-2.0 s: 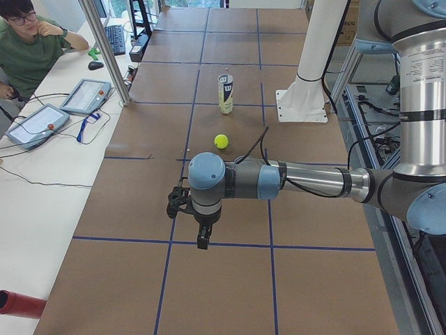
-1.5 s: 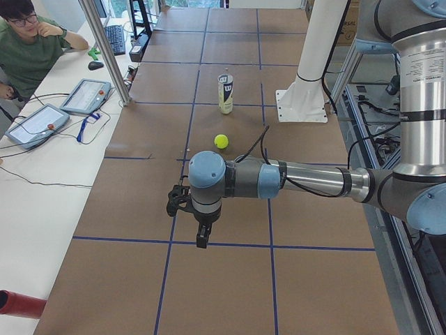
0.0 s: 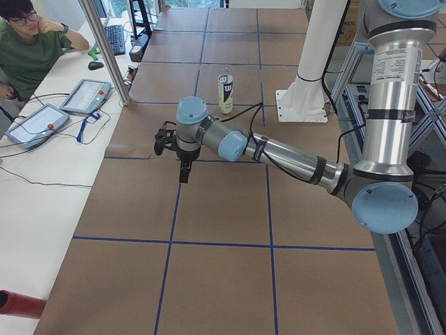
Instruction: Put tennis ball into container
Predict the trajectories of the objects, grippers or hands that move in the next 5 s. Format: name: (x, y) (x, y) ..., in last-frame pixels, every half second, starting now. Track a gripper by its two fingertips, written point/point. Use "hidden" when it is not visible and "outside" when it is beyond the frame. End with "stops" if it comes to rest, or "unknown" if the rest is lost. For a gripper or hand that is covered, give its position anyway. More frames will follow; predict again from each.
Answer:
yellow tennis ball: hidden (221, 142) (221, 142) (221, 142) (221, 142) (221, 142) (221, 142) (222, 127) (222, 108) (223, 90) (222, 78)
robot's left gripper: (184, 183)/(188, 162) (198, 149)/(198, 131) (210, 143)/(210, 128) (217, 143)/(216, 129) (220, 147)/(219, 133) (221, 149)/(220, 136) (222, 150)/(221, 137) (222, 146)/(221, 137) (223, 127)/(222, 118) (225, 97)/(223, 88) (224, 79)/(220, 71)

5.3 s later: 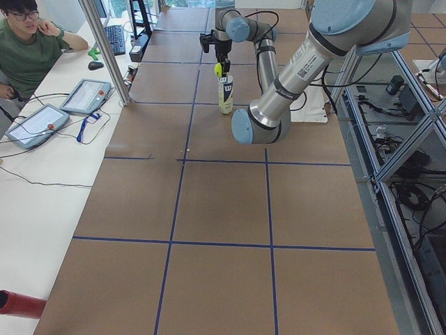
yellow tennis ball: (222, 70) (223, 73) (224, 78) (225, 82) hidden hidden (225, 82) stops
robot's left gripper: (224, 78)/(221, 71) (226, 79)/(223, 72) (227, 79)/(222, 69) (226, 81)/(223, 70) (206, 102)/(207, 89) (180, 143)/(188, 129) (173, 203)/(184, 184) (192, 246)/(200, 222) (207, 252)/(212, 227) (207, 246)/(212, 221) (207, 245)/(212, 220)

